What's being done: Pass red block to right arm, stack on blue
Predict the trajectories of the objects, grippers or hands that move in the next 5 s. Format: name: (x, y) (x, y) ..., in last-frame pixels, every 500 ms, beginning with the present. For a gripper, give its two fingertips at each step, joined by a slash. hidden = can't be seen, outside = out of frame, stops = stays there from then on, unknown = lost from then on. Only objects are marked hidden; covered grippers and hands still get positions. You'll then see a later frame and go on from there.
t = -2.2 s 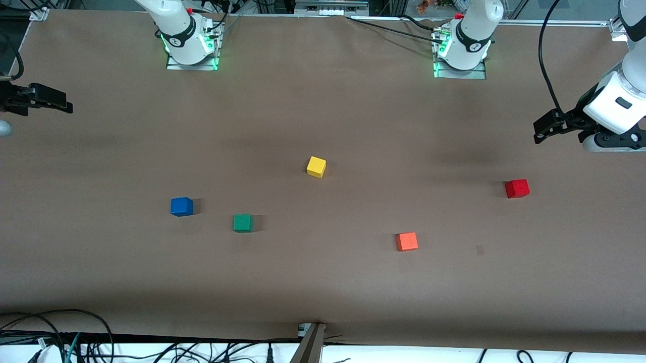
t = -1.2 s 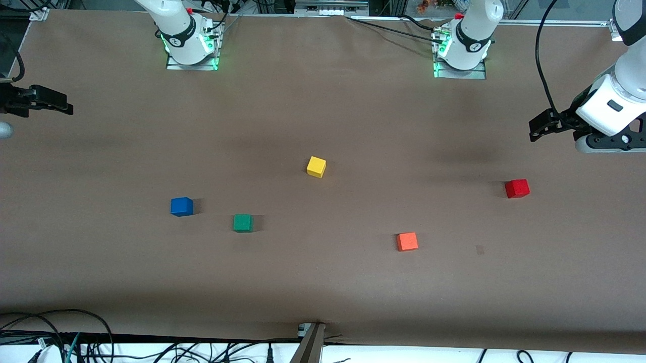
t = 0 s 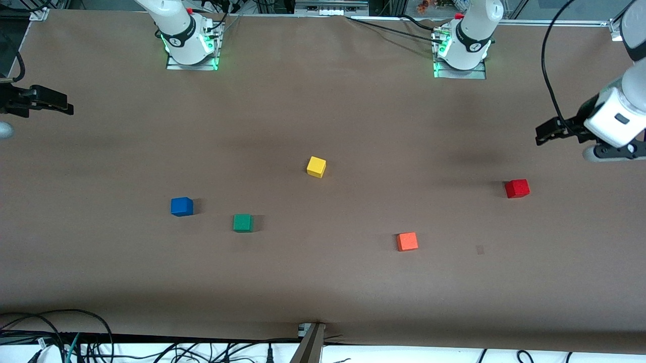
red block: (517, 189) (517, 189) (517, 189) (517, 189) (518, 190) (522, 193) (526, 196) (515, 196) (487, 197) (449, 198) (408, 198)
robot's left gripper: (538, 141)/(577, 140) (540, 174)/(572, 170) (525, 194)/(554, 192) (512, 191)/(539, 190) (503, 190)/(528, 189) (505, 189)/(520, 189) (514, 195)/(530, 195) (506, 194)/(521, 199) (483, 193)/(494, 202) (442, 192)/(450, 206) (401, 192)/(406, 210)
robot's right gripper: (30, 114)/(71, 111) (31, 114)/(71, 111) (30, 114)/(71, 111) (30, 114)/(71, 111) (30, 114)/(71, 111) (30, 115)/(71, 112) (31, 116)/(72, 113) (40, 121)/(79, 118) (64, 130)/(98, 125) (111, 146)/(137, 140) (157, 160)/(169, 156)

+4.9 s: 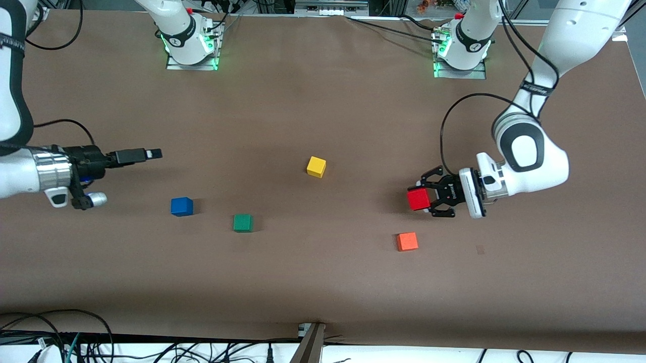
red block: (419, 199) (374, 193) (333, 184) (309, 185) (302, 186) (297, 181) (296, 181) (294, 181) (291, 181) (275, 183) (230, 192)
robot's left gripper: (409, 191)/(414, 208) (362, 185)/(366, 204) (323, 176)/(327, 195) (299, 178)/(302, 197) (292, 178)/(295, 196) (287, 173)/(290, 192) (287, 174)/(290, 193) (287, 175)/(289, 194) (288, 167)/(292, 197) (305, 175)/(309, 208) (356, 183)/(355, 216)
robot's right gripper: (146, 157)/(161, 153) (188, 170)/(191, 166) (233, 179)/(228, 176) (262, 180)/(259, 178) (281, 183)/(280, 182) (293, 186)/(292, 185) (299, 187)/(299, 187) (301, 188)/(301, 188) (301, 187)/(301, 187) (283, 190)/(286, 188) (239, 199)/(248, 193)

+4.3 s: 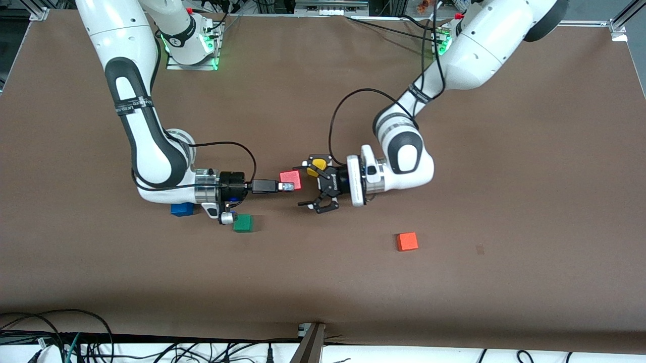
red block: (290, 180) (245, 189) (201, 198) (160, 205) (160, 208) (169, 204) (171, 197) stops
robot's left gripper: (294, 171)/(298, 203) (336, 181)/(336, 214) (394, 182)/(390, 214) (433, 170)/(429, 199) (481, 147)/(483, 175) (511, 142)/(533, 164) (523, 135)/(559, 149) (531, 136)/(573, 142) (532, 142)/(573, 145) (531, 143)/(571, 141) (527, 142)/(566, 141)
robot's right gripper: (294, 187)/(295, 186) (256, 195)/(263, 191) (199, 207)/(211, 200) (156, 214)/(173, 207) (156, 219)/(174, 214) (163, 213)/(180, 208) (166, 202)/(183, 199) (164, 204)/(181, 202) (165, 208)/(182, 205) stops

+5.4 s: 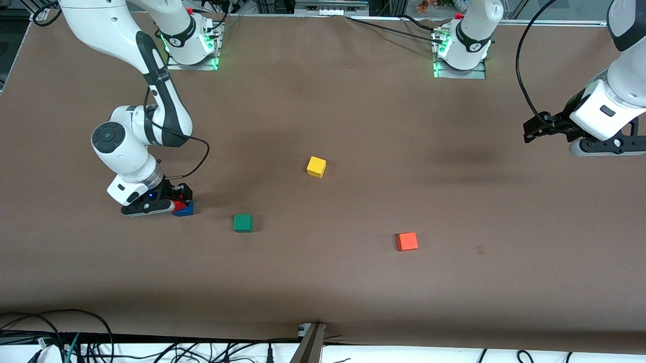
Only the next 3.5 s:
robot's right gripper: (160, 209)/(186, 205) (158, 210)/(187, 205) (151, 204)/(180, 199) (124, 184)/(157, 178) (94, 160)/(130, 154) (47, 133)/(88, 127) (34, 102)/(78, 97) (38, 95)/(81, 90)

